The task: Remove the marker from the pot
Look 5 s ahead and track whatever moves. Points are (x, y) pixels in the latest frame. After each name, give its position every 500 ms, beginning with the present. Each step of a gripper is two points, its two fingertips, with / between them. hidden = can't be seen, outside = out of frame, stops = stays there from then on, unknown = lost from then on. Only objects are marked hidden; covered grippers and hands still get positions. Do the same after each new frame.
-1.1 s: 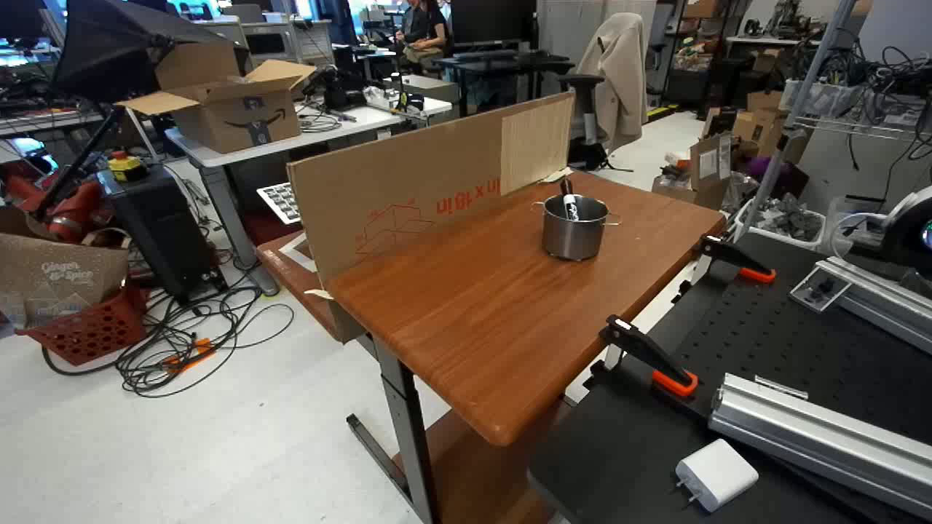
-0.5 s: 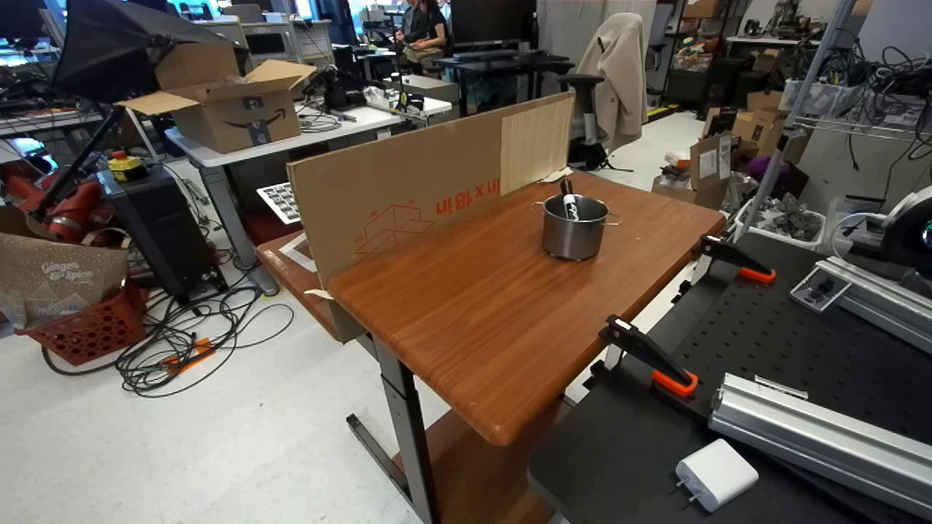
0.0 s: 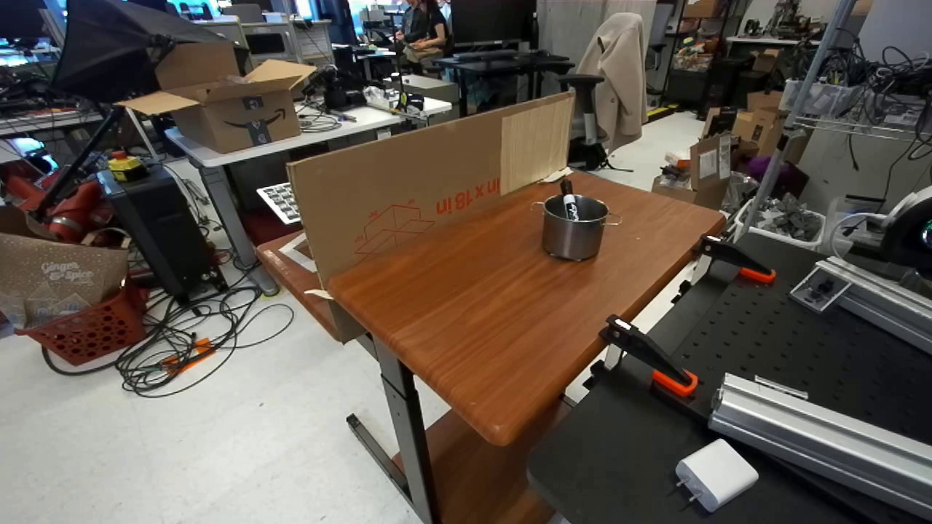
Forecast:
black and white marker: (574, 215) (574, 215) (574, 215) (574, 215) (574, 215) (570, 215) (561, 207) (548, 155) (532, 153) (520, 196) (515, 225)
robot gripper: outside (553, 67)/(619, 57) (537, 117)/(597, 110) (533, 162)/(589, 155) (539, 189)/(589, 184) (548, 197)/(572, 195) (546, 190)/(558, 189) (536, 135)/(548, 134) (516, 130)/(529, 128) (499, 176)/(512, 173) (491, 211)/(503, 205)

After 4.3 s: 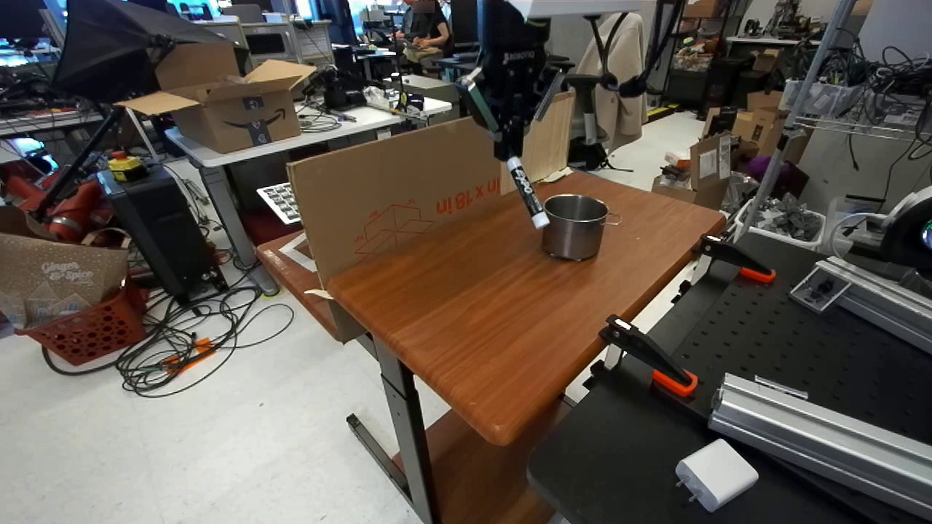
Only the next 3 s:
black and white marker: (523, 182) (517, 211) (512, 241) (509, 260) stops
robot gripper: (502, 160)/(515, 157) (495, 195)/(507, 190) (487, 229)/(499, 223) (478, 251)/(494, 242) (465, 248)/(494, 234) (452, 245)/(494, 226) (444, 243)/(494, 221)

